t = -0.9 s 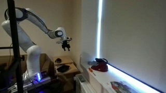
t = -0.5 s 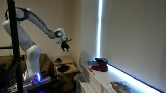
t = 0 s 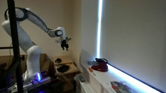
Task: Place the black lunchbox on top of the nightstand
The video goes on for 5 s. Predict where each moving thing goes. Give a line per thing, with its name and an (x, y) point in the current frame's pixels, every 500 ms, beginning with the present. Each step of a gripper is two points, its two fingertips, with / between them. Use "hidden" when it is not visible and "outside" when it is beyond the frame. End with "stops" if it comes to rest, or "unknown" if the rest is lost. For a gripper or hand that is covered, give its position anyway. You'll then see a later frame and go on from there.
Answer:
black lunchbox: (63, 68) (63, 68) (63, 68) (63, 68) (63, 68) (63, 68) (61, 69) (62, 67) (62, 64) (60, 60) (59, 56)
gripper: (68, 50)/(64, 50) (62, 60)/(59, 59) (60, 66)/(57, 65) (62, 68)/(59, 66) (63, 71)/(61, 70) (62, 72)/(61, 71) (62, 72)/(62, 71) (63, 70)/(63, 69) (63, 59)/(63, 59) (61, 51)/(61, 50) (60, 53)/(60, 53)

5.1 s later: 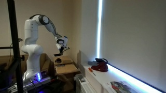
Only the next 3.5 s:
black lunchbox: (58, 55) (61, 55) (63, 56) (65, 57) (66, 58) (66, 59) stops
gripper: (60, 54)/(60, 54) (65, 56)/(65, 55) (65, 56)/(65, 56) (65, 59)/(65, 58) (66, 62)/(65, 61) (67, 62)/(67, 61) (66, 61)/(66, 59) (67, 59)/(66, 57)

